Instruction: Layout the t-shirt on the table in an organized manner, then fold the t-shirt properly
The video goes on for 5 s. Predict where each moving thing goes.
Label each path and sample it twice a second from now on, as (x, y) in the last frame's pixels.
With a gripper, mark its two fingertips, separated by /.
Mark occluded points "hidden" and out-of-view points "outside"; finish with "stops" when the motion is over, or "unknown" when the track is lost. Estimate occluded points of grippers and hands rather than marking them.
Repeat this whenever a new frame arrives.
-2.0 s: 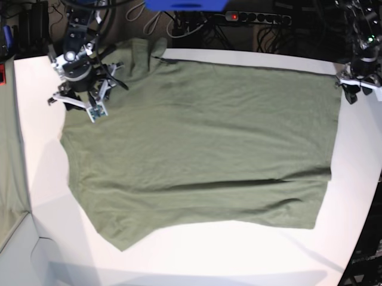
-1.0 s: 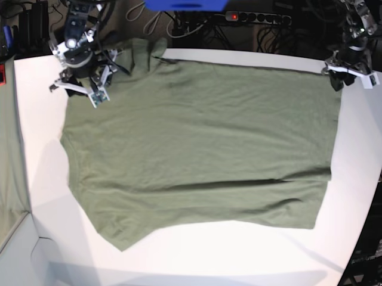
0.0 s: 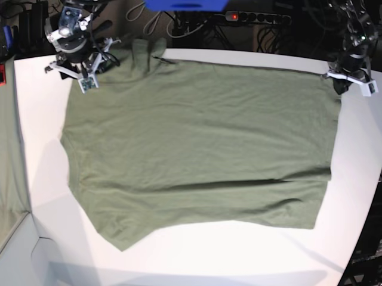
green t-shirt: (194, 144) (193, 148) (193, 151) (192, 155) (195, 163) (196, 166) stops
robot's left gripper: (339, 94)/(338, 94) (343, 94)/(342, 94) (353, 118)/(352, 118) (360, 125)/(359, 125) (357, 141)/(357, 141) (348, 162)/(347, 162) (342, 161)/(341, 161) (362, 156)/(342, 168) (344, 139)/(325, 150) (331, 143)/(330, 144) (331, 143)/(330, 143)
robot's right gripper: (104, 67)/(87, 74) (105, 73)/(103, 74) (83, 80)/(81, 80) (85, 103)/(84, 104) (91, 134)/(90, 134) (94, 149)/(93, 149) (96, 151)/(95, 151) (93, 143)/(82, 148) (102, 108)/(87, 113) (116, 94)/(102, 101) (123, 96)/(109, 102)

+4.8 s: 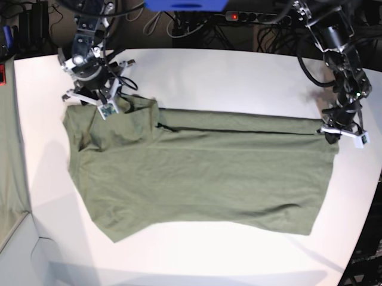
green t-shirt: (196, 167) (196, 167) (197, 169) (197, 169) (197, 169) (197, 169) (197, 169) (197, 169) (196, 161) (198, 159) (204, 162)
robot's left gripper: (331, 143)/(330, 144) (331, 143)/(330, 143) (332, 142)/(330, 143) (332, 142)/(331, 143) (332, 142)/(331, 143) (332, 142)/(331, 143) (332, 143)/(330, 143) (331, 143)/(330, 144) (331, 137)/(330, 137) (347, 139)/(346, 140) (345, 149)/(344, 150)
robot's right gripper: (118, 95)/(104, 102) (118, 98)/(118, 99) (99, 138)/(98, 138) (117, 189)/(116, 190) (119, 197)/(118, 197) (123, 179)/(100, 189) (81, 131)/(58, 138) (85, 115)/(65, 121) (78, 111)/(77, 111) (60, 118)/(58, 119) (81, 149)/(80, 149)

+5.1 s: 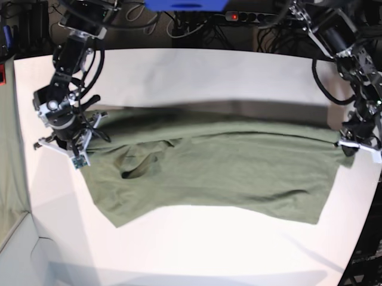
green t-shirt: (205, 163) (201, 162) (198, 152) (198, 148) (198, 148) (198, 148) (198, 148) (198, 148) (200, 146) (203, 140) (204, 131)
robot's left gripper: (348, 154)/(347, 155) (345, 144)/(344, 145) (342, 131)/(341, 132) (345, 125)/(337, 129) (366, 156)/(351, 164) (344, 203)/(330, 209) (332, 186)/(318, 192) (334, 176)/(320, 182) (337, 160)/(323, 167) (338, 138)/(324, 143) (336, 109)/(321, 112)
robot's right gripper: (81, 151)/(80, 152) (73, 125)/(72, 126) (79, 95)/(78, 95) (82, 76)/(65, 84) (65, 125)/(42, 132) (100, 189)/(81, 196) (105, 187)/(86, 192) (104, 184)/(85, 186) (103, 169)/(85, 172) (105, 153)/(86, 159) (105, 142)/(85, 149)

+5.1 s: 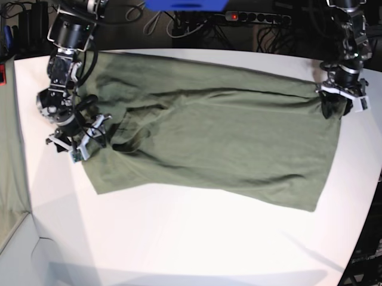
green t-shirt: (205, 128) (208, 122) stops
robot's left gripper: (336, 104)/(322, 107) (340, 81)/(325, 85) (337, 87)/(321, 89) (355, 87)/(339, 91) (365, 139)/(348, 145) (333, 174)/(317, 178) (331, 174)/(315, 178) (328, 173)/(319, 175) (324, 173)/(323, 173) (324, 170)/(323, 170) (324, 170)/(323, 170)
robot's right gripper: (104, 141)/(85, 148) (104, 140)/(85, 148) (105, 141)/(85, 148) (107, 142)/(87, 150) (107, 147)/(88, 155) (108, 147)/(88, 155) (107, 146)/(88, 154) (108, 147)/(88, 155) (106, 158)/(86, 166) (118, 171)/(99, 179) (118, 172)/(100, 179)

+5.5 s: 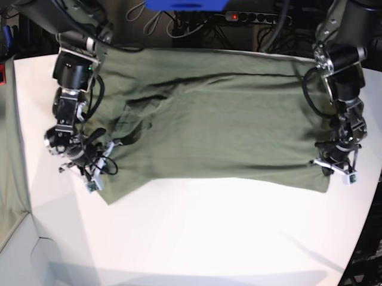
green t-shirt: (209, 120) (207, 114) (205, 108) (202, 99) (200, 95) (198, 92) (198, 90) stops
robot's left gripper: (324, 171)/(323, 171) (328, 171)/(327, 171) (328, 161)/(328, 161) (343, 145)/(343, 145) (340, 121)/(339, 121) (347, 115)/(346, 115) (338, 97)/(338, 97) (338, 94)/(325, 97) (341, 94)/(322, 98) (355, 107)/(326, 113) (354, 87)/(328, 96)
robot's right gripper: (106, 172)/(105, 173) (97, 178)/(96, 179) (97, 158)/(96, 158) (92, 126)/(91, 127) (94, 108)/(92, 109) (83, 103)/(82, 104) (90, 94)/(88, 94) (94, 88)/(76, 94) (92, 96)/(72, 102) (116, 98)/(98, 104) (118, 96)/(100, 103)

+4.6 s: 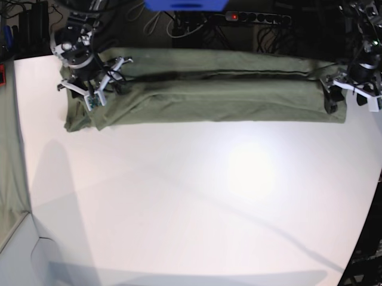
green t-shirt: (199, 88) (199, 88) (199, 88) (199, 88) (200, 89) (200, 90) (177, 88) (163, 87) stops
robot's left gripper: (358, 104)/(329, 111) (351, 87)/(325, 96) (345, 94)/(319, 103) (340, 91)/(324, 96) (330, 101)/(329, 102) (319, 120)/(317, 120) (215, 109)/(212, 108) (185, 99)/(183, 97) (185, 108)/(166, 96) (240, 115)/(231, 111) (246, 108)/(237, 105)
robot's right gripper: (118, 95)/(99, 101) (118, 97)/(100, 103) (119, 97)/(100, 104) (119, 98)/(100, 104) (119, 98)/(100, 104) (119, 98)/(100, 104) (119, 98)/(100, 104) (119, 98)/(100, 104) (119, 98)/(100, 104) (109, 109)/(89, 116) (79, 105)/(55, 109)

